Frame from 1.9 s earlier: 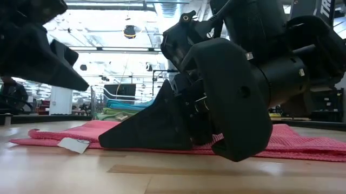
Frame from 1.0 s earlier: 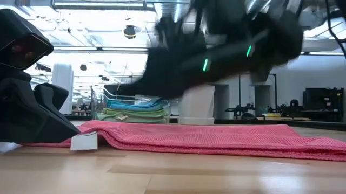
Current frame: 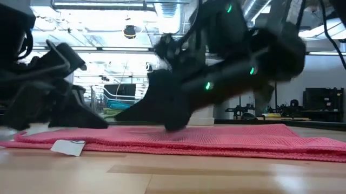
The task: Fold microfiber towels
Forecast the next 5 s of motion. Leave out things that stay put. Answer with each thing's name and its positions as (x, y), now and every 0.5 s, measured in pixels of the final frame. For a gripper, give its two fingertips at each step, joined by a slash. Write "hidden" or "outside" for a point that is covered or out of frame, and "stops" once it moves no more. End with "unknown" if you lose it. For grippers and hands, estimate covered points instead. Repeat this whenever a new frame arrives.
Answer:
pink microfiber towel: (183, 140) (186, 140) (189, 140) (189, 140) (190, 141) (187, 141) (164, 139) (158, 138) (157, 138) (157, 137) (164, 132)
robot's left gripper: (108, 123)/(108, 123) (106, 138)/(106, 138) (110, 116)/(110, 116) (124, 122)/(124, 122) (119, 142)/(119, 142) (116, 144)/(116, 144) (105, 137)/(105, 137) (107, 98)/(107, 98) (108, 120)/(108, 120) (106, 133)/(106, 133) (109, 130)/(109, 130)
robot's right gripper: (114, 117)/(115, 117) (187, 127)/(187, 126) (211, 136)/(212, 136) (204, 92)/(204, 92) (273, 139)/(273, 139) (279, 78)/(279, 78) (284, 163)/(283, 163) (267, 38)/(265, 40) (256, 114)/(253, 113) (252, 142)/(249, 138) (243, 112)/(243, 113)

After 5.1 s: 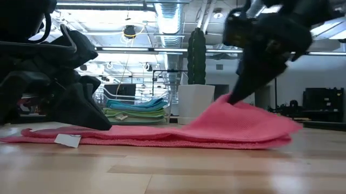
pink microfiber towel: (165, 131) (143, 127) (119, 128) (111, 130) (111, 130) (110, 130) (109, 131) (107, 132) stops
robot's left gripper: (110, 128)/(110, 128) (111, 126)/(111, 126) (113, 124)/(113, 124) (113, 124)/(113, 124) (113, 124)/(113, 124) (112, 124)/(112, 124) (131, 57)/(131, 57) (139, 116)/(139, 116) (129, 129)/(129, 129) stops
robot's right gripper: (232, 104)/(232, 104) (180, 108)/(180, 108) (151, 92)/(152, 93) (138, 103)/(139, 104) (135, 101)/(138, 102) (132, 98)/(139, 102) (155, 68)/(157, 71) (158, 122)/(159, 122) (143, 85)/(143, 86) (133, 98)/(133, 98) (141, 121)/(142, 121)

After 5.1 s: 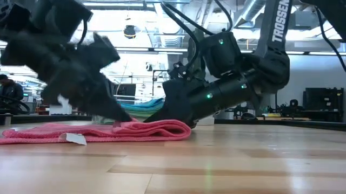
pink microfiber towel: (104, 133) (104, 132) (94, 132) (92, 133) (92, 132) (90, 132) (90, 132) (88, 131) (86, 131) (87, 130) (92, 123)
robot's left gripper: (129, 124)/(129, 124) (131, 106)/(131, 106) (122, 130)/(122, 130) (123, 125)/(123, 125) (109, 86)/(109, 86) (79, 101)/(79, 101) (65, 118)/(65, 118) (57, 125)/(55, 126) (56, 127)/(55, 127) (63, 121)/(63, 120) (87, 100)/(87, 100)
robot's right gripper: (142, 127)/(142, 127) (140, 127)/(141, 127) (129, 92)/(129, 93) (124, 130)/(125, 130) (116, 109)/(116, 109) (119, 113)/(120, 114) (110, 100)/(111, 100) (109, 78)/(110, 78) (112, 99)/(113, 99) (112, 101)/(112, 101) (120, 124)/(120, 124)

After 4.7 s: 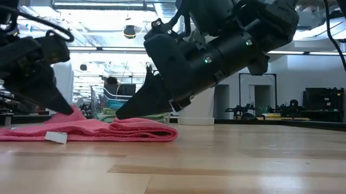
pink microfiber towel: (88, 130) (95, 118) (106, 112) (121, 114) (130, 113) (145, 121) (156, 120) (167, 120) (172, 122) (173, 122) (173, 125)
robot's left gripper: (70, 114)/(70, 114) (98, 89)/(98, 88) (123, 79)/(123, 79) (143, 80)/(143, 79) (147, 79)/(147, 79) (154, 86)/(154, 86) (166, 82)/(166, 82) (180, 82)/(181, 82) (182, 87)/(182, 87) (181, 89)/(185, 85) (182, 84)/(190, 71)
robot's right gripper: (118, 114)/(119, 114) (119, 131)/(120, 131) (117, 129)/(118, 129) (117, 113)/(118, 113) (164, 128)/(164, 128) (149, 126)/(150, 125) (184, 128)/(184, 128) (180, 134)/(180, 133) (179, 134)/(180, 134) (197, 96)/(198, 96) (190, 65)/(191, 65)

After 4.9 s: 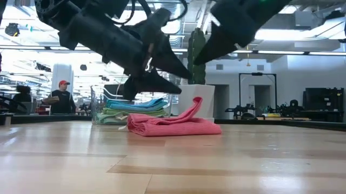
pink microfiber towel: (173, 124) (175, 125) (176, 126) (177, 127) (183, 127) (187, 128) stops
robot's left gripper: (181, 91)/(190, 79) (168, 76)/(175, 70) (163, 126)/(169, 124) (165, 124)/(171, 122) (169, 89)/(174, 84) (169, 128)/(174, 126) (169, 130)/(173, 129) (171, 129)/(176, 127) (156, 56)/(156, 47) (136, 30)/(132, 15) (110, 5)/outside
robot's right gripper: (196, 65)/(197, 65) (191, 99)/(191, 99) (208, 120)/(208, 120) (190, 107)/(191, 107) (204, 125)/(204, 126) (189, 124)/(189, 125) (188, 80)/(188, 80) (187, 124)/(188, 124) (219, 79)/(221, 83) (226, 110)/(235, 118) (210, 114)/(223, 126)

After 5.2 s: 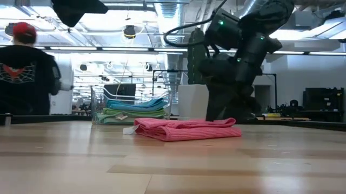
pink microfiber towel: (187, 129) (188, 128) (168, 119) (151, 94) (135, 69) (128, 80) (131, 95) (135, 97) (136, 101) stops
robot's left gripper: (107, 9)/outside (103, 18)/(98, 5) outside outside outside outside (75, 1)/outside (75, 1)/outside (75, 1)/outside (76, 5)/outside (78, 3)/outside
robot's right gripper: (209, 126)/(222, 135) (209, 139)/(216, 139) (187, 111)/(187, 111) (151, 65)/(151, 66) (148, 48)/(149, 49) (136, 62)/(136, 63) (144, 86)/(145, 87) (144, 87)/(149, 91) (142, 78)/(150, 81) (145, 98)/(148, 98) (144, 63)/(146, 64)

